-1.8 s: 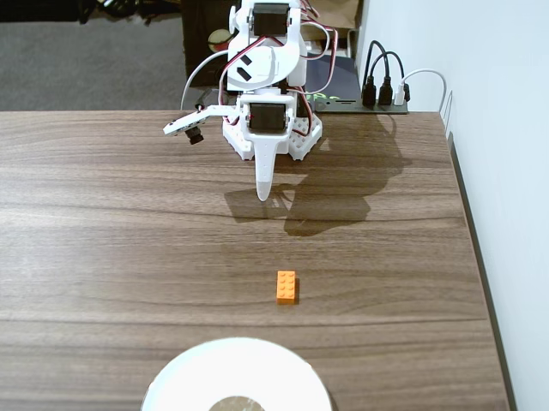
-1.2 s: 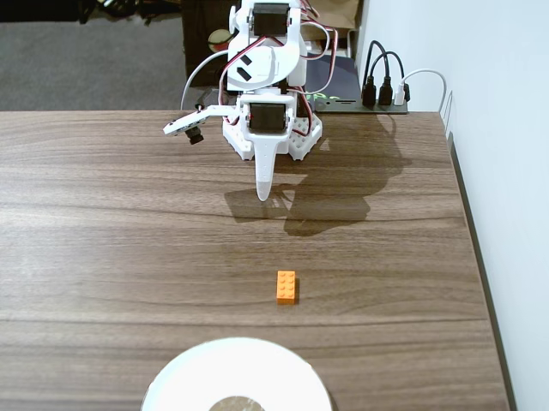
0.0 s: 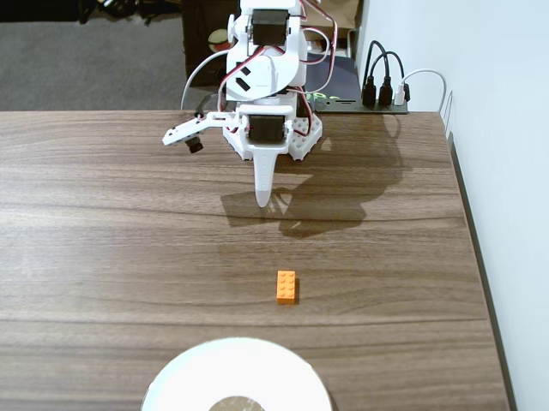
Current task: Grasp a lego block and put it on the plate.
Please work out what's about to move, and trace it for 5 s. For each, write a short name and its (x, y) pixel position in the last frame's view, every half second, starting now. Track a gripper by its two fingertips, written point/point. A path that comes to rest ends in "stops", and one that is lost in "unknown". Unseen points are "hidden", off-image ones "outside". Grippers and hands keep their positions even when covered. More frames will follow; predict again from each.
gripper: (263, 206)/(263, 206) (258, 211)/(258, 211) (252, 228)/(253, 228) (251, 245)/(252, 245) (269, 252)/(270, 252) (274, 258)/(279, 259) (272, 270)/(304, 271) (265, 282)/(299, 283) (268, 288)/(302, 289) (269, 292)/(302, 294) (271, 294)/(288, 295)

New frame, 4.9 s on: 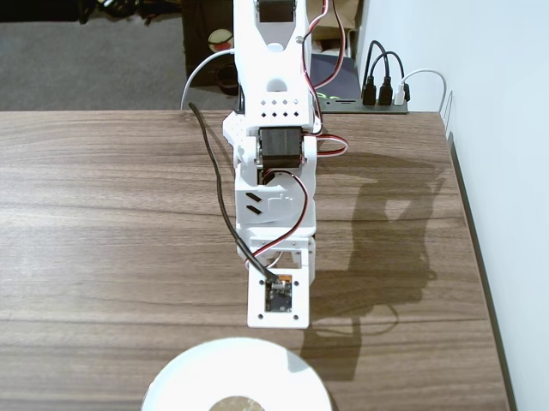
orange lego brick: (286, 288) (274, 286) (261, 285) (253, 304) (247, 337) (243, 361) (244, 378) stops
gripper: (271, 294)/(292, 294) (271, 294)/(282, 294) (263, 288)/(275, 289) (229, 308)/(243, 310) (235, 355)/(247, 358) (236, 372)/(248, 375) (236, 377)/(263, 385) (235, 343)/(264, 354) (263, 259)/(263, 259) (274, 213)/(274, 213) (274, 204)/(274, 204)

